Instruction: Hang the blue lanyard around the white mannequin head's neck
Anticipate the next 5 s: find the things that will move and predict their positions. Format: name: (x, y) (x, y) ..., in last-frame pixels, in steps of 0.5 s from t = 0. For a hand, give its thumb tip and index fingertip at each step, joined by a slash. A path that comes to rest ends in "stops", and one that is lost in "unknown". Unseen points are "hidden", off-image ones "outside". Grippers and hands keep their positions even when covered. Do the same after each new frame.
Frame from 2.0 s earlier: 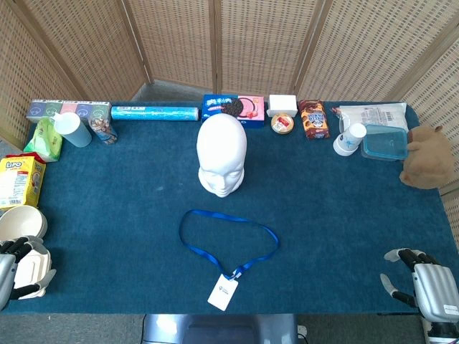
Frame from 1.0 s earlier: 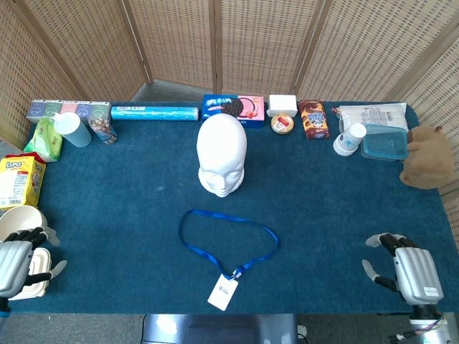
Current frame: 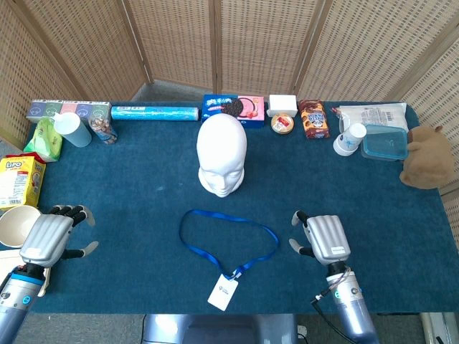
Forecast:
left robot hand: (98, 242)/(93, 225) (98, 240)/(93, 224) (96, 241)/(91, 224) (94, 241)/(89, 225) (93, 241)/(88, 225) (94, 241)/(89, 224) (94, 241)/(89, 224) (94, 242)/(90, 227) (112, 234)/(109, 219) (147, 230)/(145, 215) (172, 229)/(168, 218)
right robot hand: (290, 239)/(293, 224) (270, 240)/(272, 226) (264, 238)/(267, 225) (263, 237)/(266, 224) (263, 233)/(266, 222) (265, 229)/(268, 222) (263, 226)/(266, 221) (262, 225)/(265, 222) (259, 226)/(262, 224) (256, 228)/(259, 226) (257, 231)/(259, 229)

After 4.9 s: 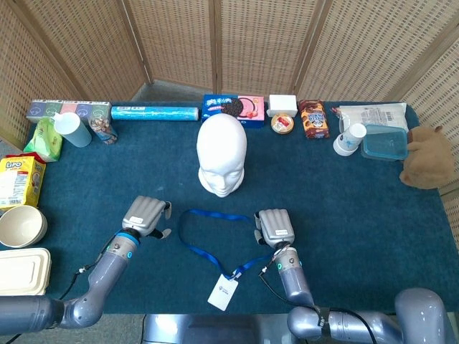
blue lanyard with white badge: (225, 258) (226, 258) (226, 258) (226, 258) (226, 258) (226, 258) (226, 258) (226, 258) (225, 258) (223, 257) (216, 251)
left robot hand: (171, 230)/(167, 219) (177, 225)/(172, 215) (183, 223)/(178, 213) (185, 222)/(180, 214) (183, 222)/(178, 215) (183, 221)/(178, 217) (182, 220)/(178, 217) (182, 217)/(178, 215) (180, 215)/(176, 214) (177, 212)/(173, 211) (163, 202)/(157, 203)
right robot hand: (256, 231)/(259, 229) (259, 232)/(261, 229) (261, 231)/(263, 229) (262, 230)/(264, 228) (262, 230)/(264, 228) (263, 231)/(265, 229) (265, 231)/(266, 229) (264, 231)/(266, 229) (262, 231)/(264, 229) (258, 231)/(260, 229) (248, 236)/(250, 232)

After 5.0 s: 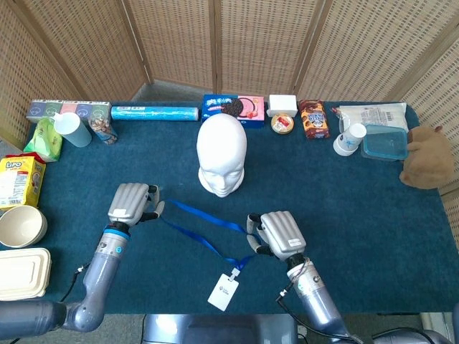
blue lanyard with white badge: (216, 251) (204, 225) (195, 200) (194, 187) (198, 174) (205, 161) (212, 150) (215, 148) (217, 150) (233, 155) (239, 151)
left robot hand: (163, 202)/(157, 203) (140, 183)/(135, 185) (135, 169)/(130, 171) (139, 152)/(133, 154) (146, 136)/(141, 138) (153, 123)/(148, 127) (157, 113)/(152, 119) (158, 115)/(152, 121) (161, 117)/(155, 122) (171, 115)/(166, 121) (187, 123)/(181, 115)
right robot hand: (248, 236)/(250, 232) (257, 226)/(259, 223) (256, 213)/(258, 210) (247, 197)/(249, 193) (239, 174)/(241, 170) (244, 143)/(246, 140) (255, 118)/(257, 115) (264, 115)/(266, 112) (264, 113)/(266, 110) (264, 110)/(266, 107) (264, 114)/(264, 104)

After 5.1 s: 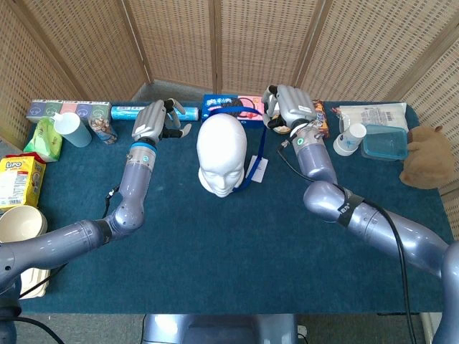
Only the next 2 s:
blue lanyard with white badge: (240, 150) (235, 163) stops
left robot hand: (190, 125)/(184, 113) (176, 132)/(167, 103) (151, 143)/(142, 112) (110, 181)/(105, 151) (68, 222)/(63, 197)
right robot hand: (264, 115)/(264, 104) (266, 115)/(264, 95) (270, 115)/(270, 97) (313, 154)/(310, 133) (346, 206)/(345, 189)

